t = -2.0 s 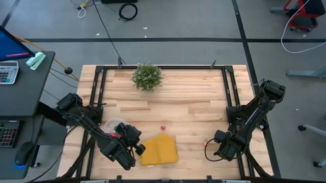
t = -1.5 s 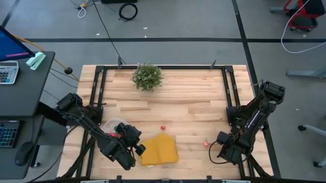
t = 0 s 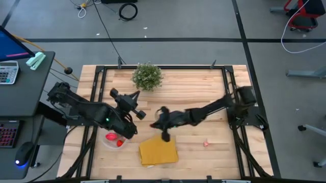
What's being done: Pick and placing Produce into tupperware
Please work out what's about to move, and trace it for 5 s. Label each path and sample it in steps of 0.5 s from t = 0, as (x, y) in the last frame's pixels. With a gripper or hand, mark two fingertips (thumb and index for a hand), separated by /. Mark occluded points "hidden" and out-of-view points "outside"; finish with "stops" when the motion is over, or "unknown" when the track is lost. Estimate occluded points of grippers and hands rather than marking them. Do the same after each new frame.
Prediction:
red strawberry: (153, 125) (132, 131) (124, 133) (126, 131) (126, 131) (126, 131) (126, 131) (126, 131) (126, 131) hidden hidden
robot's left gripper: (140, 91)/(140, 92) (134, 80)/(134, 80) (135, 82)/(135, 83) (136, 86)/(136, 86) (139, 99)/(140, 100) (160, 120)/(162, 122) (163, 127)/(165, 128) (163, 125)/(165, 128) (163, 125)/(165, 128) (156, 127)/(157, 128) (123, 132)/(124, 132)
robot's right gripper: (152, 127)/(152, 126) (124, 133)/(124, 132) (120, 133)/(120, 129) (142, 134)/(141, 129) (179, 135)/(177, 131) (204, 118)/(204, 114) stops

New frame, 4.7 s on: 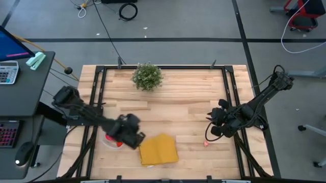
small pink fruit: (206, 144) (206, 144) (206, 144) hidden hidden hidden hidden hidden hidden (142, 138) (127, 139)
robot's left gripper: (139, 125)/(140, 126) (122, 135)/(123, 136) (122, 133)/(126, 135) (122, 133)/(126, 135) (122, 133)/(126, 135) (122, 133)/(126, 135) (123, 133)/(126, 135) (125, 132)/(128, 133) (130, 117)/(133, 119) (137, 101)/(139, 103) (120, 73)/(122, 74)
robot's right gripper: (206, 117)/(207, 114) (205, 118)/(206, 114) (209, 126)/(209, 123) (211, 144)/(210, 141) (209, 148)/(207, 142) (207, 150)/(205, 142) (204, 153)/(202, 146) (202, 150)/(201, 146) (167, 136)/(166, 131) (138, 142)/(136, 138) (123, 141)/(123, 137)

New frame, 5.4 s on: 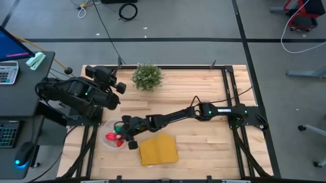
robot's left gripper: (116, 67)/(118, 68) (117, 68)/(118, 69) (118, 71)/(119, 72) (111, 84)/(112, 84) (123, 103)/(123, 104) (130, 121)/(130, 121) (134, 113)/(134, 113) (138, 97)/(138, 98) (140, 97)/(140, 98) (130, 91)/(131, 92) (118, 88)/(118, 89)
robot's right gripper: (117, 139)/(116, 135) (119, 139)/(117, 132) (145, 136)/(143, 128) (192, 124)/(194, 116) (215, 125)/(215, 118) (215, 131)/(214, 122) (203, 133)/(201, 124) (191, 113)/(190, 105) (190, 109)/(190, 101) (197, 108)/(197, 101) (204, 106)/(205, 99)

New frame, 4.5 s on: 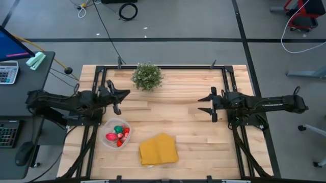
robot's left gripper: (130, 91)/(131, 92) (118, 88)/(118, 89) (117, 90)/(117, 91) (125, 97)/(125, 98) stops
robot's right gripper: (197, 108)/(197, 101) (204, 106)/(205, 99) (205, 104)/(205, 97) (205, 104)/(205, 97) (205, 106)/(205, 99) (205, 105)/(205, 99) (201, 108)/(201, 102) stops

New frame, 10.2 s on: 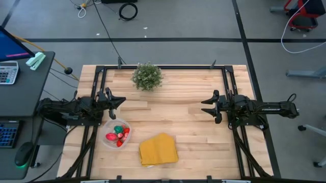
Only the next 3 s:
gloved human hand: outside outside outside outside (2, 168)/(11, 163) (2, 162)/(10, 155) (2, 157)/(9, 148)

